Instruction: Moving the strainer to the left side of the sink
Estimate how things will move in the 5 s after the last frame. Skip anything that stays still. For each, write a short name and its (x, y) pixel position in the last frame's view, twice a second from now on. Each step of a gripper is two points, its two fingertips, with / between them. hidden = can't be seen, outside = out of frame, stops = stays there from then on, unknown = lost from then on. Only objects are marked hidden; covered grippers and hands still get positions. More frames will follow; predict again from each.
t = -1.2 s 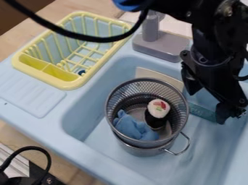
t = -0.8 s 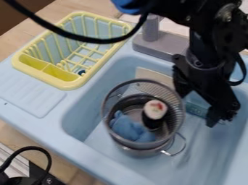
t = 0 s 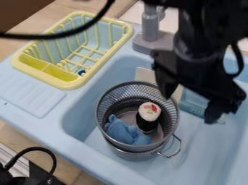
metal mesh strainer: (137, 117) (139, 117) (140, 117) (138, 118) (135, 119) (136, 115) (132, 100) (121, 82) (96, 64) (74, 48) (70, 42)
toy sushi roll: (148, 117) (149, 117) (149, 117) (150, 119) (148, 117) (141, 110) (134, 94) (125, 76) (100, 59) (78, 44) (72, 39)
blue plush toy: (126, 132) (127, 132) (129, 133) (128, 134) (128, 135) (132, 130) (127, 115) (117, 97) (93, 80) (72, 63) (68, 55)
steel pot with two handles: (137, 128) (138, 128) (139, 128) (140, 129) (138, 130) (141, 131) stops
black robot gripper: (167, 98)/(209, 123) (165, 119)/(208, 135) (170, 131)/(197, 138) (171, 129)/(182, 133) (168, 124)/(177, 128) (169, 114)/(178, 118) (165, 99)/(175, 104) (156, 82)/(165, 87) (129, 61)/(138, 66) (106, 43)/(115, 48) (101, 38)/(110, 42)

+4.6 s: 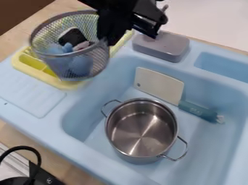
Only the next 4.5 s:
metal mesh strainer: (70, 45) (70, 41) (70, 37) (70, 33) (76, 37) (82, 43) (82, 43) (82, 44) stops
toy sushi roll: (74, 41) (72, 38) (69, 35) (67, 32) (76, 39) (86, 47) (88, 47) stops
blue plush toy: (68, 59) (68, 54) (67, 48) (67, 42) (71, 46) (76, 50) (76, 48) stops
black robot gripper: (102, 40)/(111, 45) (101, 37)/(109, 42) (99, 34)/(107, 38) (98, 31)/(105, 35) (99, 36)/(110, 41) (98, 39)/(118, 49) (93, 39)/(126, 53) (95, 46)/(132, 60) (98, 53)/(138, 67) (100, 58)/(143, 72)

